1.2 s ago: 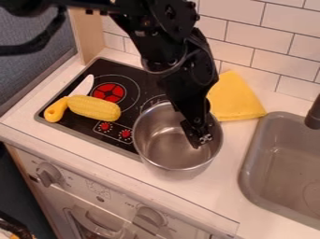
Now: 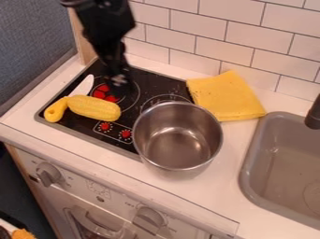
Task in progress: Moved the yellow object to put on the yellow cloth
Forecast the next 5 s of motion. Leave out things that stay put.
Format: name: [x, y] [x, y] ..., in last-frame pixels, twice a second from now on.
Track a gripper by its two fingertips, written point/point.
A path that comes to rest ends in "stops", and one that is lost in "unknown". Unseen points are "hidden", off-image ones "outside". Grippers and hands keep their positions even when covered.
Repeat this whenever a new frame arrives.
yellow corn cob: [94, 108] [94, 108] [94, 108] [94, 108] [94, 108] [94, 106] [94, 105] [105, 96] [124, 82] [163, 73] [207, 77]
black robot gripper: [123, 97]/[126, 89] [80, 109]/[87, 90] [68, 121]/[78, 96] [83, 120]/[93, 95] [98, 120]/[109, 96] [100, 121]/[107, 100] [102, 121]/[106, 102] [114, 113]/[117, 95] [135, 99]/[136, 81] [175, 90]/[175, 72] [218, 93]/[217, 75]

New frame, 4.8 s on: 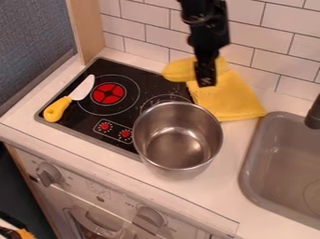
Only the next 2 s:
yellow corn cob: [195, 69] [218, 86] [218, 93] stops
black robot gripper: [207, 86]/[206, 68] [229, 102]/[228, 84] [230, 111]/[229, 90] [224, 109]/[224, 85] [217, 82]/[217, 58]

